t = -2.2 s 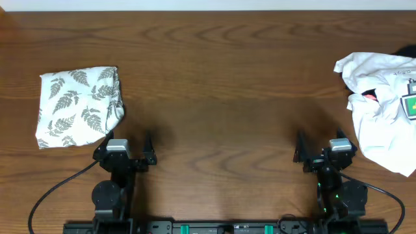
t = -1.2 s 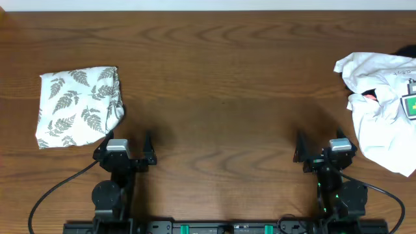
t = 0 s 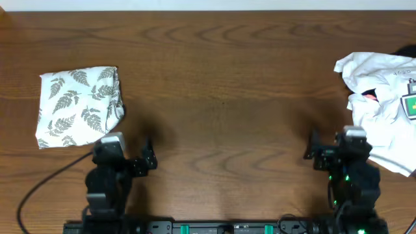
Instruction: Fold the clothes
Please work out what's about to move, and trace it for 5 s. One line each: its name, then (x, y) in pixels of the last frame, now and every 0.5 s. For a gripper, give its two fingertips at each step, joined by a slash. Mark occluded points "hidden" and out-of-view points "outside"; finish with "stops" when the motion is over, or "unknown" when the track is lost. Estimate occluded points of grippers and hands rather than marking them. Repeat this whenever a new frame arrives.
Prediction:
white T-shirt with robot print: (386, 108) (386, 108) (386, 108) (386, 108) (386, 107) (381, 105) (362, 102) (339, 100) (310, 101) (298, 101) (297, 101)
black garment: (393, 91) (393, 91) (393, 91) (393, 91) (393, 91) (393, 92) (394, 100) (392, 106) (384, 104) stops
robot's left gripper: (117, 140)/(149, 137) (113, 140)/(147, 133) (115, 140)/(148, 133) (115, 140)/(148, 133) (115, 140)/(148, 133) (115, 140)/(148, 133) (115, 140)/(148, 133) (115, 140)/(148, 133) (115, 140)/(148, 133) (115, 140)/(149, 133) (152, 129)/(180, 125)
robot's right gripper: (312, 128)/(349, 131) (309, 114)/(346, 116) (353, 119)/(388, 134) (350, 138)/(380, 152) (362, 144)/(362, 144) (362, 108)/(362, 108) (289, 74)/(289, 74) (227, 71)/(227, 71) (190, 66)/(193, 64) (222, 74)/(252, 68) (319, 80)/(355, 89)

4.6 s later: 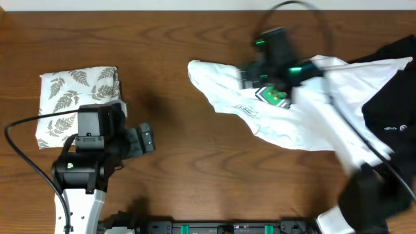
white T-shirt with robot print: (297, 101) (297, 101) (297, 101) (297, 101) (297, 101) (297, 101) (297, 101) (297, 101) (297, 101) (286, 103) (257, 105)
robot's left gripper: (119, 139)/(152, 132) (165, 128)/(193, 125) (226, 134)/(252, 133) (246, 142)/(272, 140) (257, 135)/(277, 129) (256, 131)/(272, 124) (254, 128)/(266, 123) (261, 137)/(274, 131) (262, 136)/(264, 135) (240, 137)/(241, 137) (179, 126)/(180, 126)
robot's right gripper: (245, 73)/(276, 69) (330, 84)/(367, 94) (343, 90)/(379, 104) (341, 91)/(377, 105) (340, 93)/(375, 107) (338, 93)/(373, 106) (337, 94)/(372, 108) stops

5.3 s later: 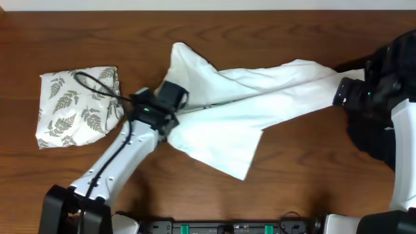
white T-shirt with robot print: (239, 104) (213, 106) (212, 106) (212, 106) (212, 106) (212, 106) (211, 106) (211, 107) (213, 109) stops
robot's left gripper: (154, 123)/(154, 123) (122, 122)/(124, 120) (113, 137)/(137, 122) (132, 154)/(156, 138) (136, 158)/(159, 142) (148, 151)/(158, 144) (154, 148)/(154, 147) (146, 135)/(146, 134) (140, 138)/(140, 138) stops
robot's right gripper: (335, 97)/(370, 111) (329, 107)/(362, 120) (318, 107)/(346, 118) (304, 106)/(328, 115) (302, 110)/(326, 119) (302, 111)/(325, 119) (303, 112)/(324, 119) (303, 115)/(323, 123) (307, 120)/(331, 128) (305, 135)/(329, 144) (308, 137)/(325, 143)

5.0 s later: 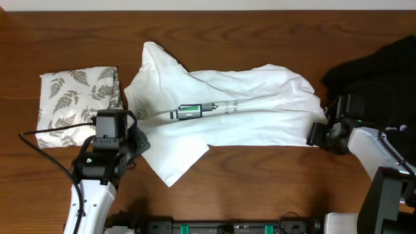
white T-shirt with robot print: (214, 110) (214, 110) (216, 108) (223, 106) (234, 124) (231, 117) (230, 73) (232, 39) (229, 77) (233, 94) (233, 100)
robot's left gripper: (136, 139)/(137, 139) (136, 140)/(137, 139) (133, 136)/(134, 136) (116, 122)/(116, 121) (90, 113)/(91, 113) (110, 74)/(111, 73) (140, 14)/(141, 13) (122, 21)/(122, 21) (140, 104)/(140, 104) (144, 134)/(145, 134) (141, 147)/(142, 147)
robot's right gripper: (308, 137)/(326, 143) (314, 142)/(314, 142) (321, 123)/(321, 123) (357, 85)/(357, 85) (386, 73)/(386, 73) (359, 57)/(359, 57) (343, 17)/(343, 17) (359, 21)/(359, 21) (340, 100)/(340, 100) (330, 133)/(330, 133) (330, 137)/(330, 137)

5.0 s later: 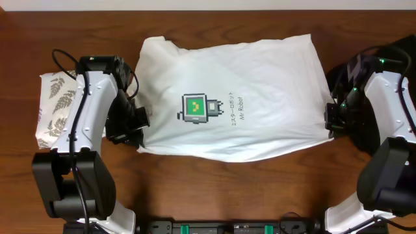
white T-shirt with robot print: (233, 100) (231, 97) (229, 90) (229, 90) (229, 90) (229, 90) (229, 89) stops
robot's left gripper: (141, 147)/(142, 147) (141, 128)/(142, 127) (131, 114)/(135, 112) (130, 122)/(135, 120) (140, 136)/(149, 132) (151, 131)/(153, 130) (155, 125)/(156, 125) (144, 102)/(144, 101) (142, 97)/(144, 95) (137, 108)/(150, 100) (141, 128)/(156, 118)
robot's right gripper: (330, 137)/(330, 137) (330, 118)/(330, 118) (328, 111)/(328, 111) (325, 110)/(325, 110) (325, 110)/(325, 110) (325, 110)/(325, 110) (326, 106)/(326, 106) (326, 99)/(326, 99) (319, 92)/(329, 95) (317, 103)/(322, 105) (315, 111)/(319, 112)

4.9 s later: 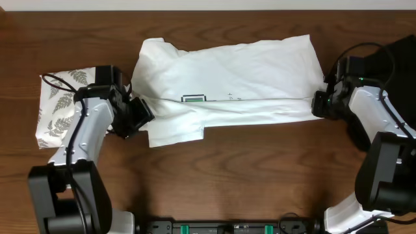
robot's left gripper: (139, 129)/(154, 118) (143, 125)/(159, 116) (142, 122)/(158, 114) (158, 122)/(161, 121) (166, 111)/(167, 111) (155, 85)/(156, 84) (147, 89)/(155, 84) (147, 110)/(157, 104) (145, 124)/(155, 118) (141, 122)/(153, 115) (140, 132)/(153, 124)
robot's right gripper: (315, 111)/(319, 112) (315, 112)/(319, 113) (315, 112)/(319, 113) (315, 112)/(318, 113) (315, 112)/(318, 113) (316, 112)/(318, 113) (316, 112)/(318, 112) (316, 113)/(318, 113) (307, 107)/(309, 108) (308, 101)/(311, 101) (305, 108)/(308, 108)

